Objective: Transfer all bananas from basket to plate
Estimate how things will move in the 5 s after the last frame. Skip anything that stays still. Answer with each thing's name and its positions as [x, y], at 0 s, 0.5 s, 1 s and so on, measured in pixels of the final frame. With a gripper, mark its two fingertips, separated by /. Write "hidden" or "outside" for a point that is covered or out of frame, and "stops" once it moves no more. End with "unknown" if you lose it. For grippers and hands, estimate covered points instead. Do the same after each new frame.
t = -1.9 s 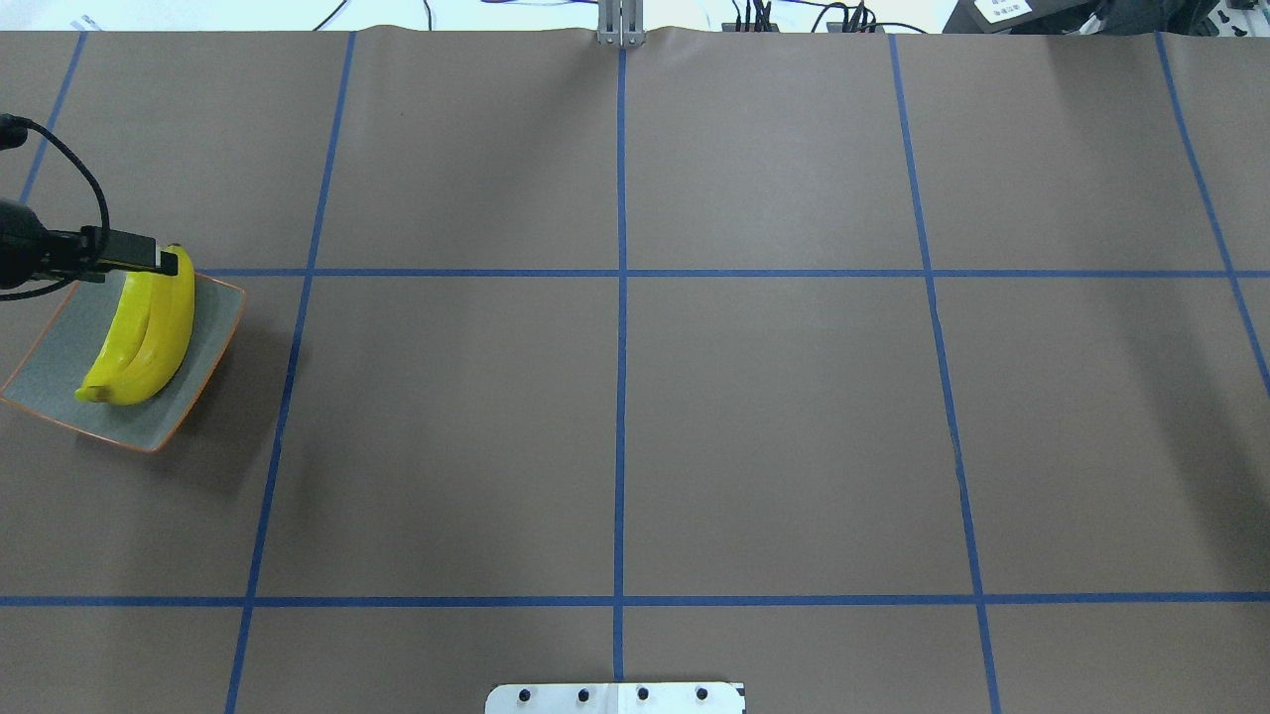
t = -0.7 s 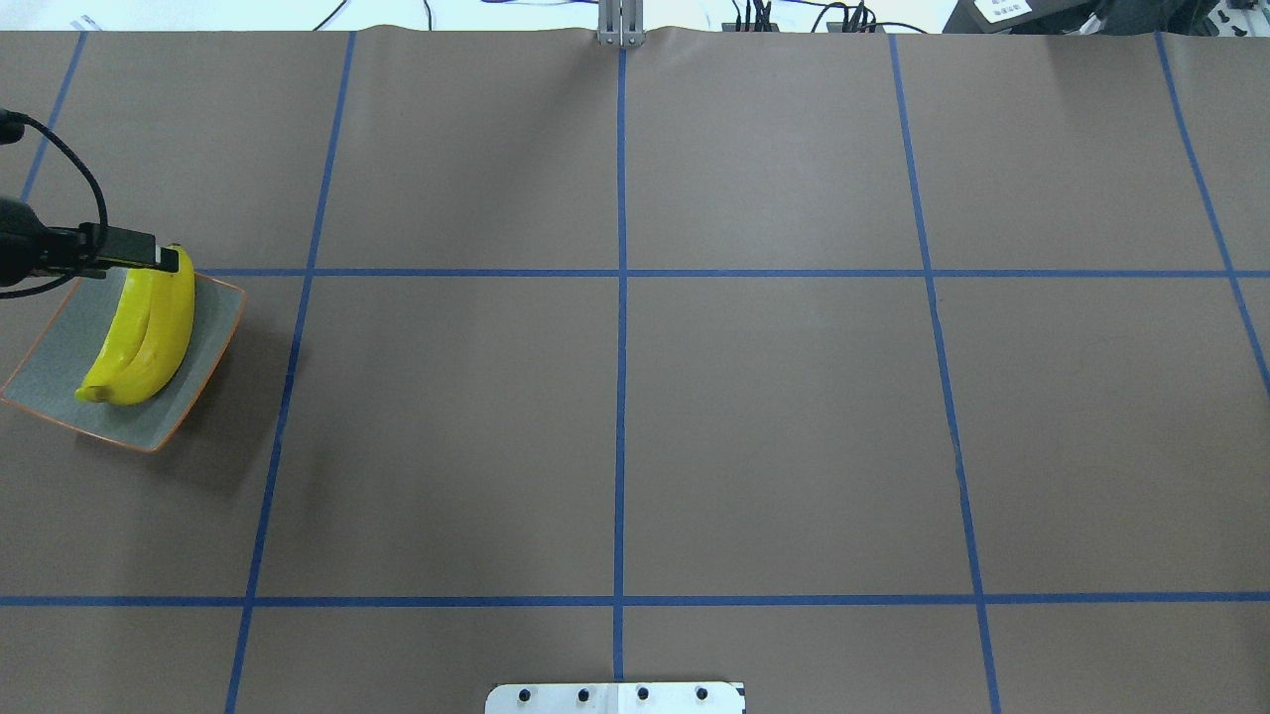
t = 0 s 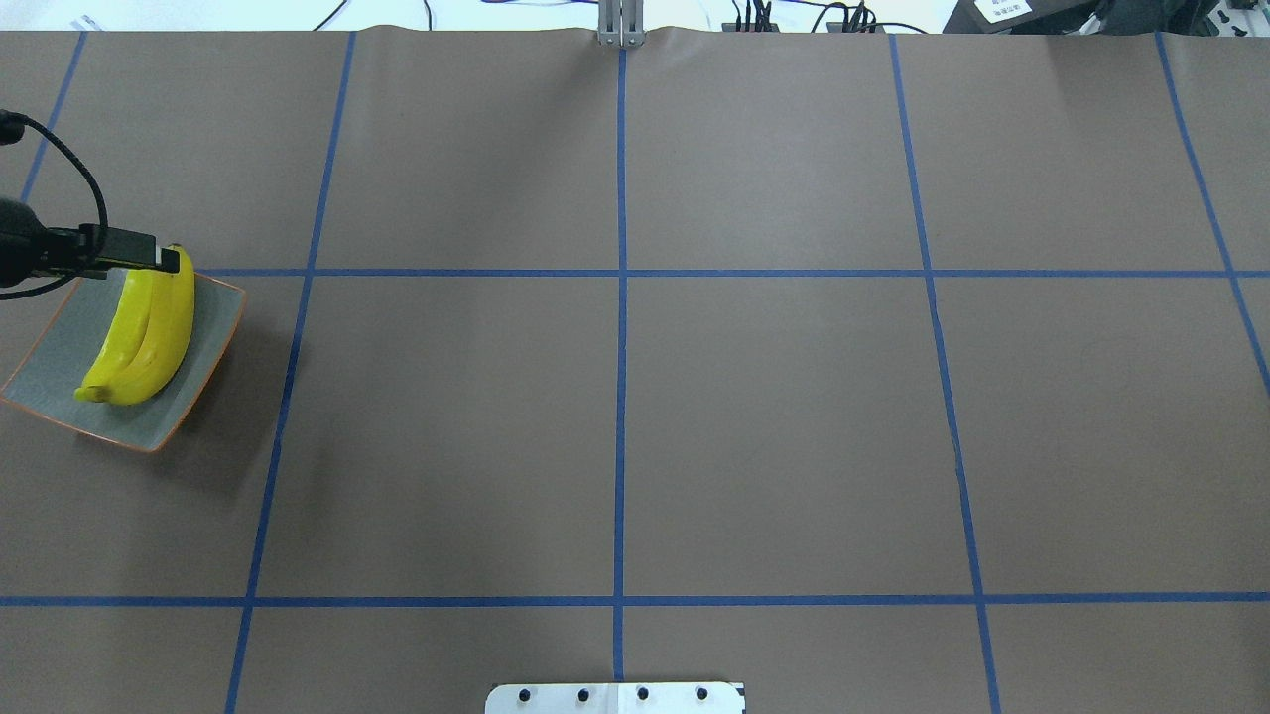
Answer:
yellow banana: hidden hidden hidden hidden hidden hidden hidden hidden hidden [1266, 155] [1076, 151]
robot's left gripper: [109, 268]/[176, 263] [110, 268]/[177, 263] [110, 268]/[177, 263] [109, 269]/[176, 264] [109, 269]/[176, 264] [110, 268]/[177, 263] [111, 268]/[178, 263] [110, 268]/[177, 263] [113, 267]/[180, 262] [123, 259]/[189, 254] [140, 244]/[206, 234]
robot's right gripper: outside outside outside outside outside outside outside outside outside [1264, 123]/outside [1018, 86]/[1050, 84]

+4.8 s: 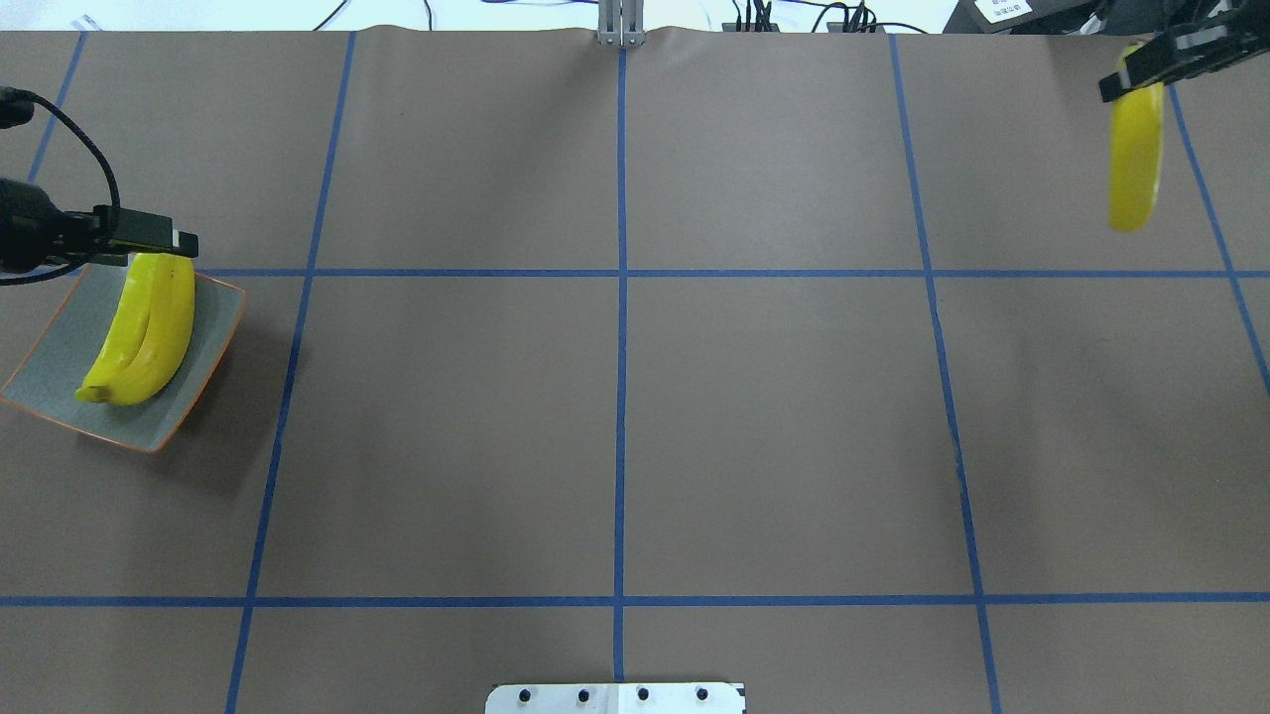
yellow banana: [1135, 139] [954, 175] [785, 208] [708, 226] [632, 244] [600, 257] [584, 265] [579, 271] [577, 278] [562, 281] [495, 310]
robot's left gripper: [130, 254]/[196, 246] [203, 191]/[266, 182] [327, 158]/[386, 140] [416, 200]/[474, 188] [470, 246]/[528, 242] [510, 274]/[570, 274] [537, 285]/[599, 287] [558, 284]/[610, 286] [576, 289]/[607, 290] [570, 292]/[599, 293] [521, 314]/[549, 314]
robot's right gripper: [1096, 93]/[1127, 87] [912, 92]/[945, 100] [778, 132]/[813, 151] [686, 146]/[724, 170] [634, 166]/[674, 190] [599, 182]/[642, 206] [584, 181]/[628, 205] [578, 190]/[623, 214] [574, 190]/[620, 213] [565, 166]/[643, 199] [615, 128]/[720, 167]

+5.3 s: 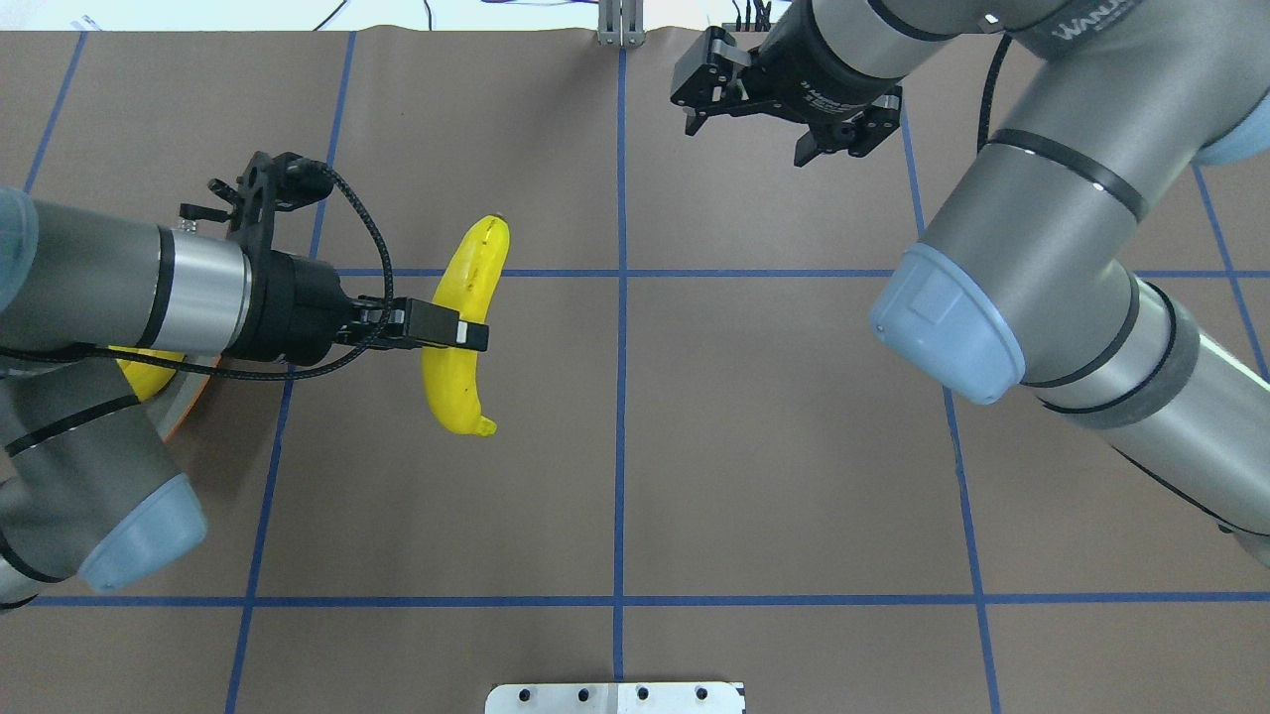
yellow banana: [460, 325] [321, 311] [208, 309] [113, 316] [102, 319] [113, 322] [138, 316] [192, 324] stops
robot's left gripper: [458, 336]/[485, 335] [320, 327]/[349, 321] [206, 317]/[239, 310] [104, 322]/[142, 320] [88, 328]/[127, 326] [103, 331]/[142, 330] [121, 323]/[161, 323] [108, 313]/[182, 316] [111, 303]/[193, 310] [134, 300]/[214, 309] [143, 295]/[222, 304]
robot's right gripper: [694, 129]/[793, 156] [865, 128]/[958, 135] [1051, 157]/[1139, 146] [1180, 176]/[1265, 152] [1189, 178]/outside [1188, 175]/outside [1188, 175]/outside [1189, 175]/outside [1195, 174]/outside outside outside

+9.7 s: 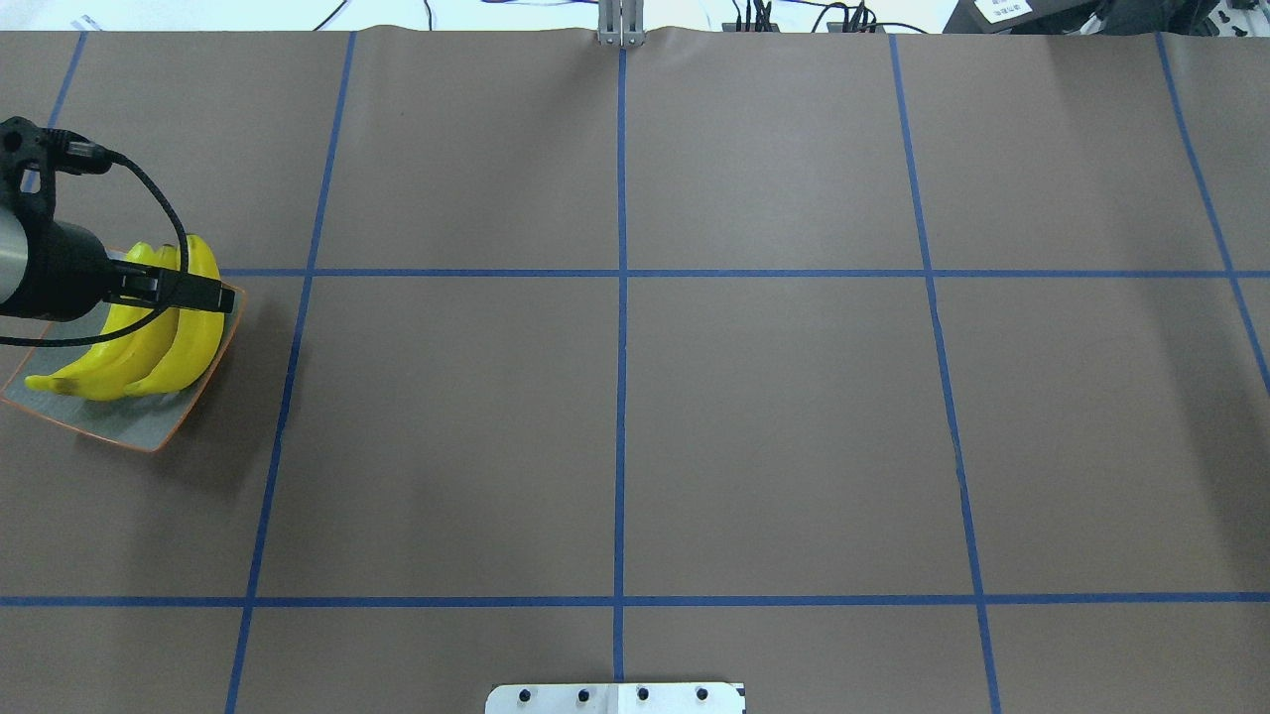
curved yellow banana: hidden hidden hidden [1063, 150] [837, 165] [714, 176] [612, 171] [579, 196] [555, 205] [544, 204] [542, 204]
robot's left gripper: [150, 291]/[229, 301] [158, 287]/[236, 297] [207, 260]/[285, 259] [278, 218]/[355, 206] [341, 201]/[414, 181] [425, 230]/[491, 217] [479, 251]/[547, 240] [486, 253]/[554, 242] [488, 248]/[556, 237] [500, 239]/[558, 229] [522, 236]/[558, 229]
robot's right gripper: outside outside [1268, 127]/outside [1017, 92]/[1057, 104] [817, 93]/[856, 121] [713, 104]/[753, 137] [619, 101]/[660, 135] [584, 123]/[626, 156] [555, 133]/[599, 167] [543, 130]/[588, 164] [534, 131]/[580, 165]

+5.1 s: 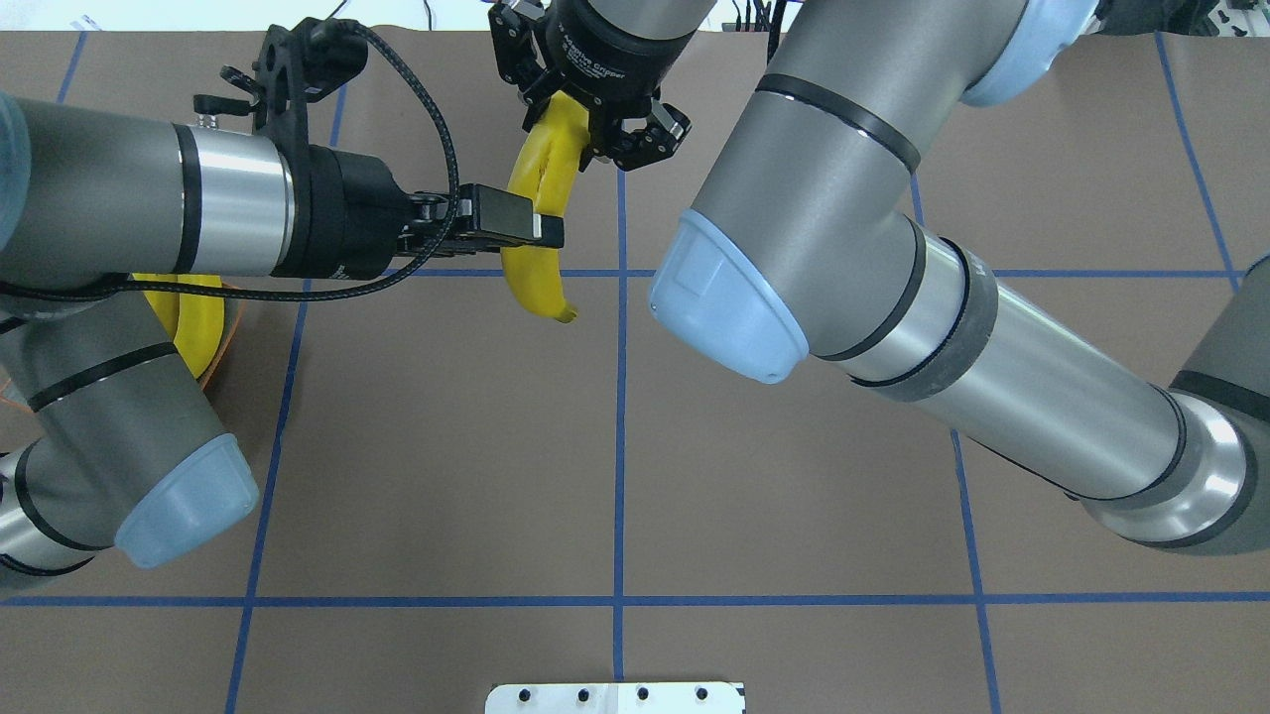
yellow banana: [190, 325] [190, 325] [190, 325] [190, 325] [190, 325] [190, 325] [190, 325] [190, 325] [181, 328] [168, 333] [165, 335]
curved yellow banana: [542, 204] [543, 225] [506, 238] [463, 249] [414, 259] [211, 261] [163, 277] [134, 291] [118, 300] [129, 315] [145, 335]
robot's left gripper: [523, 235]/[559, 229] [524, 235]/[556, 230] [517, 241]/[549, 235] [468, 263]/[498, 258] [334, 256]/[362, 250] [166, 267]/[193, 273] [118, 288]/[137, 314] [81, 290]/[88, 324] [70, 294]/[72, 328] [81, 302]/[82, 333] [75, 288]/[75, 345]
robot's right gripper: [534, 131]/[580, 165] [525, 122]/[599, 168] [546, 103]/[649, 161] [709, 102]/[805, 137] [933, 104]/[1025, 110] [1165, 137]/[1251, 117] outside outside outside stops

